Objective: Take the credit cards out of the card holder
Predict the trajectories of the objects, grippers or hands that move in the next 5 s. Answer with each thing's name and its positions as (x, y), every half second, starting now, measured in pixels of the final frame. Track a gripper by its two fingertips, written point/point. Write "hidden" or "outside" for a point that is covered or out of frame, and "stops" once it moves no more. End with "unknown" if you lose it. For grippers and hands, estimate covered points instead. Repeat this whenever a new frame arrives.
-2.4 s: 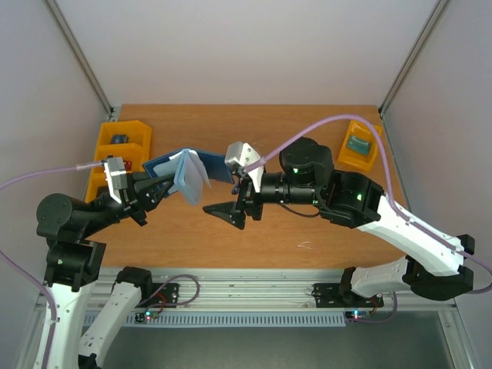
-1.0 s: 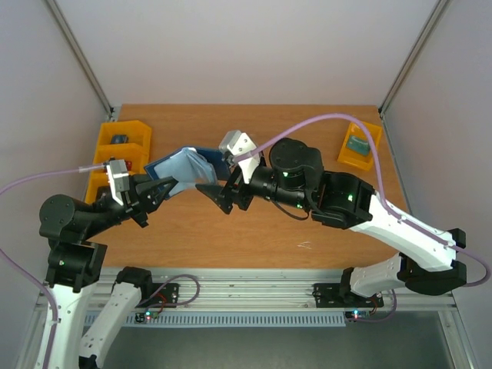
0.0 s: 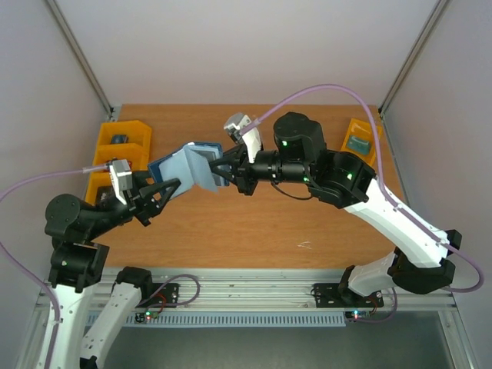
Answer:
blue card holder: (189, 167) (191, 171) (192, 175) (193, 179) (192, 180) (189, 178) (191, 180) (193, 181) (194, 182) (196, 182) (199, 183)
black VIP card: (208, 162) (209, 168) (209, 175) (208, 181) (205, 184) (201, 181) (202, 183) (203, 184) stops
robot's left gripper: (174, 170)/(179, 179) (167, 168)/(182, 181) (197, 183)/(201, 191) (198, 182)/(201, 187) (200, 189)/(200, 191) (196, 185)/(196, 185) (195, 186)/(195, 186) (196, 188)/(196, 189) (195, 185)/(195, 188) (193, 182)/(194, 184) (194, 181)/(195, 185)
robot's right gripper: (210, 164)/(211, 162) (233, 162)/(235, 159) (215, 171)/(217, 168) (211, 180)/(213, 177) (206, 185)/(207, 182) (204, 181)/(204, 177) (213, 198)/(216, 180) (220, 190)/(220, 188) stops

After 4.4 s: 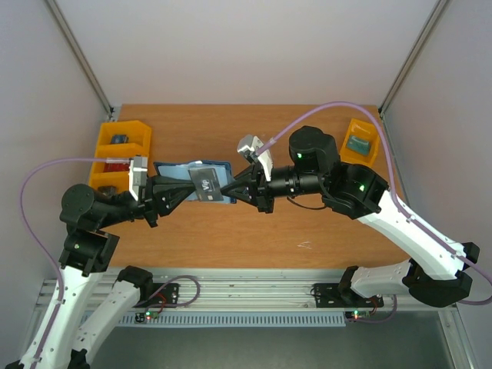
blue card holder: (195, 182) (198, 183) (201, 183) (217, 173) (246, 154) (260, 146) (248, 134) (248, 123) (243, 120) stops
black VIP card: (205, 184) (205, 186) (205, 188) (201, 183) (186, 169) (154, 166) (107, 196) (106, 192) stops
robot's left gripper: (193, 182)/(194, 185) (194, 182)/(194, 186) (197, 186)/(197, 186) (196, 188)/(196, 188) (177, 163)/(177, 163) (157, 164)/(157, 164) (116, 181)/(116, 181) (105, 183)/(105, 183) (104, 186)/(104, 186) (109, 182)/(109, 182) (107, 189)/(107, 189)
robot's right gripper: (222, 191)/(223, 189) (222, 193)/(223, 190) (221, 192)/(222, 190) (238, 191)/(238, 188) (278, 160)/(280, 158) (276, 157)/(278, 156) (262, 139)/(263, 138) (263, 127)/(264, 126) (258, 124)/(259, 124) stops

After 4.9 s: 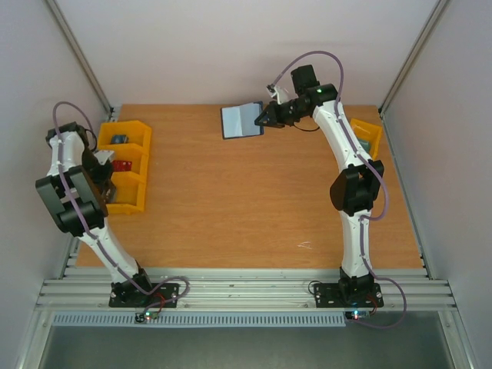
blue card holder: (242, 120) (242, 120) (242, 119) (242, 116) (242, 118) (243, 120) (244, 122) (248, 122) (244, 142) (214, 153) (196, 161)
robot's left gripper: (107, 189)/(107, 189) (105, 189)/(105, 189) (97, 191)/(101, 191) (88, 184)/(97, 184) (118, 191)/(120, 192) (117, 193)/(119, 195) (111, 195)/(113, 196) (115, 168)/(123, 173) (165, 159)/(177, 172) (194, 166)/(202, 185) (191, 170)/(191, 171)
robot's right gripper: (256, 124)/(257, 123) (257, 124)/(258, 123) (257, 122)/(258, 122) (257, 120)/(258, 120) (258, 122)/(259, 122) (259, 123)/(259, 123) (260, 125)/(260, 125) (267, 125)/(268, 124) (264, 156)/(265, 154) (238, 164)/(238, 162) (221, 167)/(221, 156)

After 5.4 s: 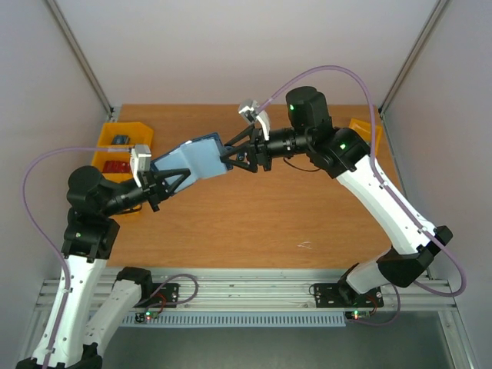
robot's left gripper: (189, 169)/(189, 170) (190, 174)/(191, 174) (190, 172)/(191, 172) (191, 174)/(191, 174) (191, 174)/(191, 174) (186, 164)/(197, 189) (184, 157)/(198, 180) (185, 160)/(197, 184) (189, 166)/(189, 167) (189, 170)/(190, 171) (190, 171)/(190, 172)
robot's right gripper: (222, 162)/(224, 145) (209, 170)/(212, 150) (204, 182)/(208, 153) (219, 168)/(223, 145) (203, 174)/(204, 161) (205, 166)/(206, 163) (197, 164)/(198, 162) (203, 156)/(204, 153) (203, 172)/(206, 162) (218, 168)/(223, 149) (220, 169)/(227, 146)

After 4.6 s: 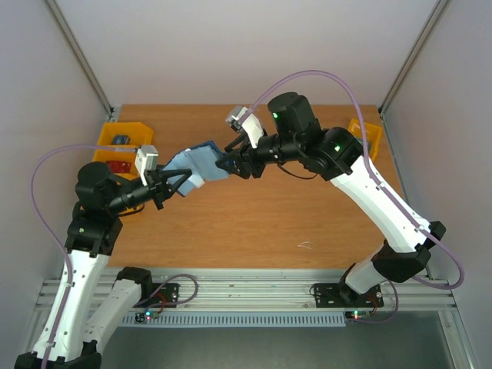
robot's left gripper: (189, 170)/(190, 171) (190, 171)/(190, 172) (190, 170)/(192, 174) (188, 167)/(195, 177) (192, 171)/(193, 171) (193, 171)/(193, 172) (192, 173)/(192, 173) (192, 176)/(192, 176) (188, 167)/(197, 185) (189, 165)/(194, 172) (192, 172)/(193, 173)
robot's right gripper: (219, 166)/(225, 148) (218, 169)/(225, 147) (202, 170)/(203, 163) (200, 169)/(200, 167) (203, 173)/(206, 160) (223, 167)/(227, 150) (213, 165)/(216, 155) (207, 169)/(211, 159) (200, 167)/(201, 164) (197, 168)/(198, 164) (213, 168)/(220, 152)

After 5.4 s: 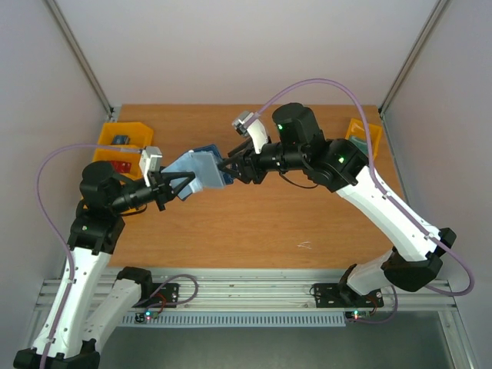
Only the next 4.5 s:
blue card holder: (198, 171) (194, 171) (191, 171) (194, 166) (190, 165) stops
robot's left gripper: (193, 173)/(193, 174) (193, 173)/(193, 174) (193, 173)/(193, 173) (188, 164)/(197, 179) (183, 160)/(199, 176) (184, 159)/(202, 172) (184, 157)/(202, 170) (185, 159)/(200, 168) (186, 156)/(202, 166) (187, 159)/(198, 165)
robot's right gripper: (222, 169)/(228, 153) (207, 180)/(214, 159) (198, 175)/(204, 162) (207, 166)/(208, 164) (201, 165)/(202, 164) (195, 164)/(196, 163) stops

